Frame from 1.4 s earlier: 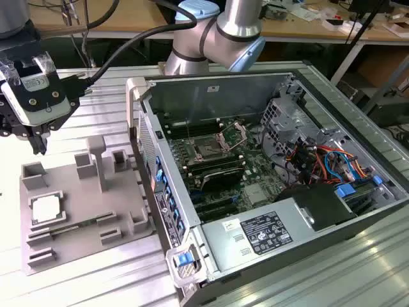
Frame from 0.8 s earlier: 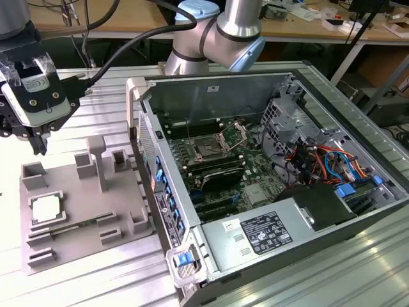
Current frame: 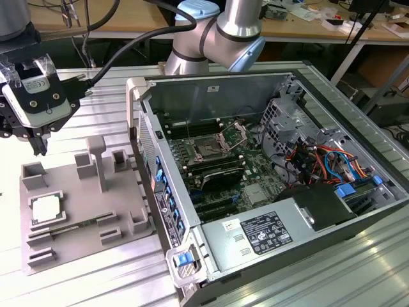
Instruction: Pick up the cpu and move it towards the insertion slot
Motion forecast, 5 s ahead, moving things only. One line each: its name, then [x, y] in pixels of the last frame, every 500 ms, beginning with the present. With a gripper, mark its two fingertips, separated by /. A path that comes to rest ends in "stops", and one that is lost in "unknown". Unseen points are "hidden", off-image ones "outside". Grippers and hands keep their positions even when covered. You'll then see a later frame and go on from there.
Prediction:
gripper: [42, 148]/[42, 148] [43, 148]/[42, 148] [43, 149]/[42, 149] [43, 150]/[43, 150] [43, 150]/[43, 151] [44, 152]/[43, 152] [44, 153]/[44, 153] [45, 154]/[44, 154] stops

